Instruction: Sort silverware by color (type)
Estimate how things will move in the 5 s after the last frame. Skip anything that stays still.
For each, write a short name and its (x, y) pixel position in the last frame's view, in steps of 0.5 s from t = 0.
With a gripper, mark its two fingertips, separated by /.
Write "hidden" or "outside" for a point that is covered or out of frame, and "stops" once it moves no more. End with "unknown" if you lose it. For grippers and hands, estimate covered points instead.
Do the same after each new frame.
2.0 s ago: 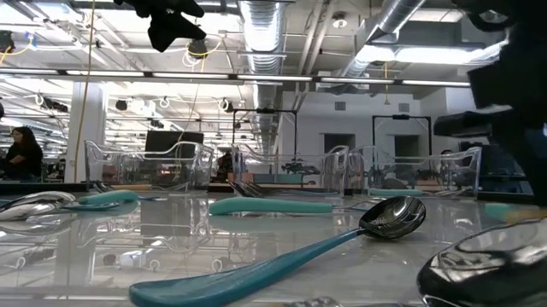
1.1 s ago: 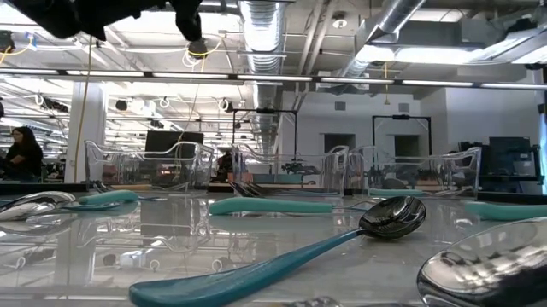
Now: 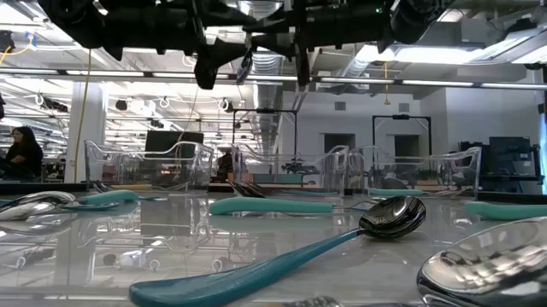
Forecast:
yellow-handled utensil: (248, 46) (248, 49) (246, 61) (206, 73) (179, 107) (154, 147) (153, 166) (150, 178) (148, 185) stops
robot's left gripper: (257, 47)/(256, 24) (256, 47)/(256, 38) (255, 51)/(255, 49) (211, 75)/(211, 74) (175, 105)/(178, 103) (157, 138)/(158, 136) (153, 149)/(155, 147) (158, 150)/(165, 141) (202, 104)/(214, 90) (185, 110)/(183, 93) (137, 162)/(115, 164)
robot's right gripper: (245, 30)/(247, 37) (246, 33)/(247, 40) (247, 22)/(250, 52) (288, 19)/(290, 57) (293, 17)/(294, 56) (299, 11)/(296, 51) (308, 19)/(304, 61) (306, 21)/(303, 61) (316, 14)/(311, 59) (333, 7)/(325, 60) (324, 17)/(323, 66)

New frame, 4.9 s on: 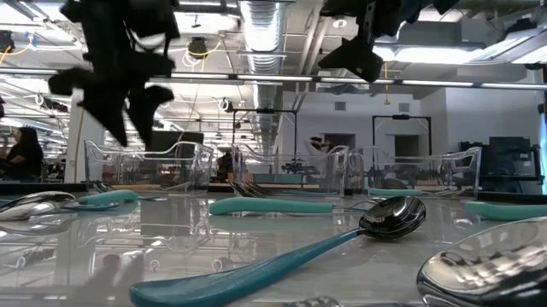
blue-handled fork: (127, 194) (127, 194) (127, 193) (149, 162) (236, 107) (282, 132) (282, 173) (282, 184) stops
robot's left gripper: (147, 147)/(127, 149) (127, 192)/(104, 194) (124, 198)/(116, 198) (137, 178)/(137, 178) (255, 73)/(255, 73) (291, 138)/(291, 138) (280, 172)/(280, 172) (284, 172)/(284, 173) (262, 113)/(263, 113) (206, 33)/(204, 29) (174, 39)/(171, 31)
robot's right gripper: (324, 17)/(322, 66) (327, 18)/(323, 66) (331, 20)/(326, 68) (330, 20)/(327, 68) outside/(361, 50) (375, 11)/(375, 53) (376, 22)/(377, 61) (376, 22)/(377, 61) (387, 17)/(385, 59) (502, 14)/(451, 72) outside/(515, 144)

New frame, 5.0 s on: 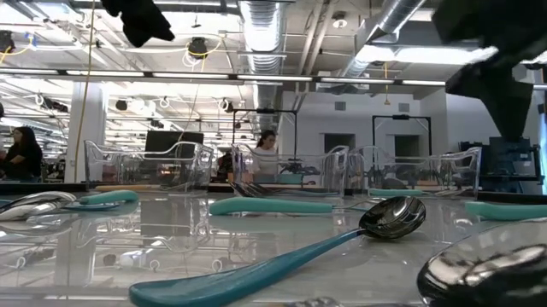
mint-handled utensil: (523, 211) (523, 211) (511, 188) (490, 148) (401, 102) (394, 142) (406, 177) (410, 191) stops
robot's left gripper: (174, 39)/(171, 31) (194, 35)/(191, 26) (194, 40)/(193, 31) (192, 47)/(191, 39) (193, 48)/(193, 41) (190, 53)/(191, 45) (191, 56)/(193, 49) (181, 62)/(182, 55) (122, 115)/(128, 108) (110, 149)/(120, 143) (62, 172)/(45, 161)
robot's right gripper: outside/(515, 144) outside/(521, 197) outside/(517, 220) (515, 177)/(508, 178) (378, 85)/(377, 85) (391, 147)/(390, 147) (399, 180)/(399, 179) (409, 174)/(409, 174) (383, 109)/(390, 116) (374, 69)/(376, 87) (375, 64)/(371, 83)

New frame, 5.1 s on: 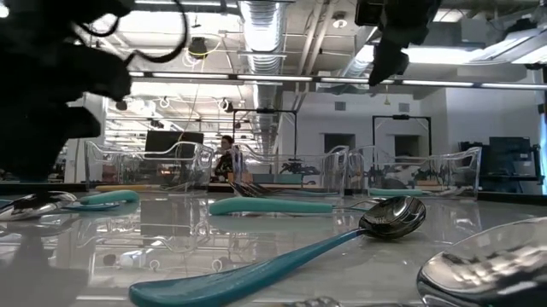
blue-handled utensil: (50, 206) (33, 193) (17, 180) (104, 123) (213, 110) (291, 145) (277, 179) (279, 188) stops
mint-handled utensil: (303, 206) (303, 206) (303, 206) (303, 206) (303, 206) (303, 206) (303, 206) (303, 206) (303, 206) (303, 206) (307, 177)
robot's left gripper: (36, 183)/(6, 173) outside outside (45, 123)/(45, 123) (268, 84)/(268, 84) (296, 139)/(296, 139) (277, 166)/(277, 168) (259, 80)/(261, 78) outside (152, 12)/outside (157, 12)/(147, 2)
robot's right gripper: (375, 65)/(371, 84) (369, 61)/(366, 82) (365, 62)/(364, 81) (355, 54)/(353, 74) (349, 44)/(351, 68) (355, 31)/(358, 58) (366, 25)/(369, 53) (359, 42)/(359, 65) (289, 79)/(295, 100) (323, 176)/(317, 185) (351, 239)/(349, 229)

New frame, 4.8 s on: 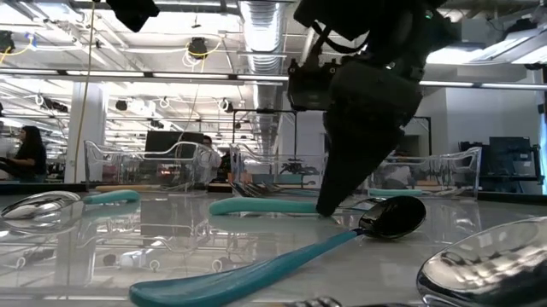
mint-handled utensil: (303, 206) (313, 134) (365, 116) (406, 130) (410, 164) (407, 176) (404, 187) (403, 192) stops
robot's left gripper: (156, 11)/(146, 1) (158, 14)/(149, 3) (175, 22)/(171, 12) (185, 50)/(184, 42) (188, 57)/(189, 50) (188, 58)/(188, 52) (192, 63)/(189, 59) (202, 48)/(198, 44) (202, 49)/(198, 43) (201, 48)/(198, 40) (235, 35)/(228, 30)
robot's right gripper: (342, 237)/(342, 230) (335, 194)/(335, 194) (376, 67)/(375, 67) (420, 140)/(420, 140) (415, 165)/(414, 164) (423, 142)/(423, 138) (468, 95)/(468, 115) outside outside outside (405, 92)/(405, 98)

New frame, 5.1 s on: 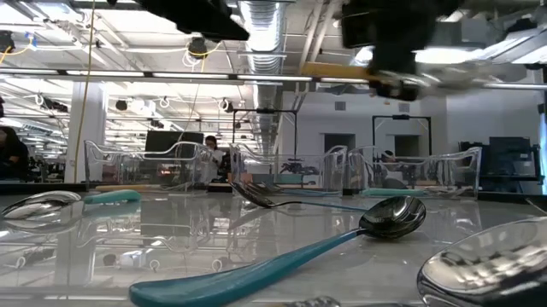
yellow-handled spoon: (400, 77) (329, 79) (293, 103) (272, 115) (267, 108) (271, 110) (252, 115) (204, 130) (157, 145) (146, 169) (145, 185)
robot's left gripper: (248, 37)/(241, 34) (269, 57)/(263, 61) (262, 105)/(253, 111) (248, 122)/(237, 128) (241, 129)/(232, 134) (238, 131)/(234, 133) (220, 141)/(216, 143) (171, 113)/(170, 114) (141, 138)/(141, 139) (135, 146)/(135, 150) (165, 124)/(165, 114)
robot's right gripper: (369, 77)/(369, 83) (294, 69)/(294, 75) (270, 93)/(271, 99) (247, 112)/(249, 118) (242, 100)/(243, 105) (248, 109)/(249, 115) (258, 105)/(265, 134) (297, 66)/(302, 89) (305, 52)/(310, 75) (306, 54)/(312, 76) (307, 42)/(311, 67)

